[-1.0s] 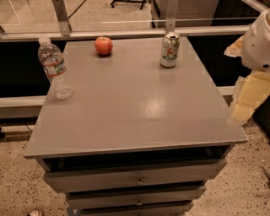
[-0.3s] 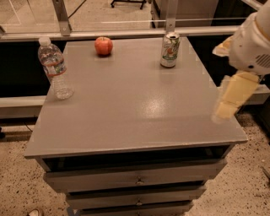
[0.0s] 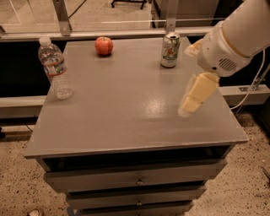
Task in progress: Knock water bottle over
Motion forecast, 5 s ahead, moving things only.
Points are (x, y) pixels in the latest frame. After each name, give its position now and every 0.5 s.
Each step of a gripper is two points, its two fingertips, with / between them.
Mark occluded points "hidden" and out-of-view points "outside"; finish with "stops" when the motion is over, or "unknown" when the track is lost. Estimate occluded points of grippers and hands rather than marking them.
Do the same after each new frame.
clear plastic water bottle: (56, 69) (56, 69) (56, 69) (56, 69) (56, 69) (56, 69) (56, 69) (55, 70) (53, 71) (69, 57) (88, 53)
robot gripper with yellow fingers: (182, 115)/(185, 51) (147, 107)/(156, 49) (126, 103)/(138, 47) (110, 103)/(122, 50) (84, 102)/(100, 51) (65, 98)/(84, 51) (52, 94)/(71, 51) (41, 89)/(56, 56) (38, 85)/(50, 64) (60, 74)/(67, 53) (84, 70)/(87, 51)

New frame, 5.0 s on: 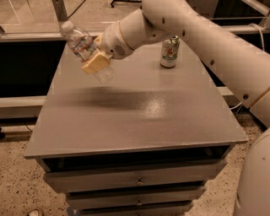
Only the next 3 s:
clear plastic water bottle: (88, 53) (103, 63) (111, 77) (112, 83) (114, 90) (117, 88) (118, 85)
robot gripper with yellow fingers: (84, 70)/(87, 51) (100, 80)/(102, 60) (111, 93)/(111, 72) (114, 98)/(109, 74) (117, 106)/(106, 70) (120, 105)/(110, 66) (130, 100)/(122, 57)

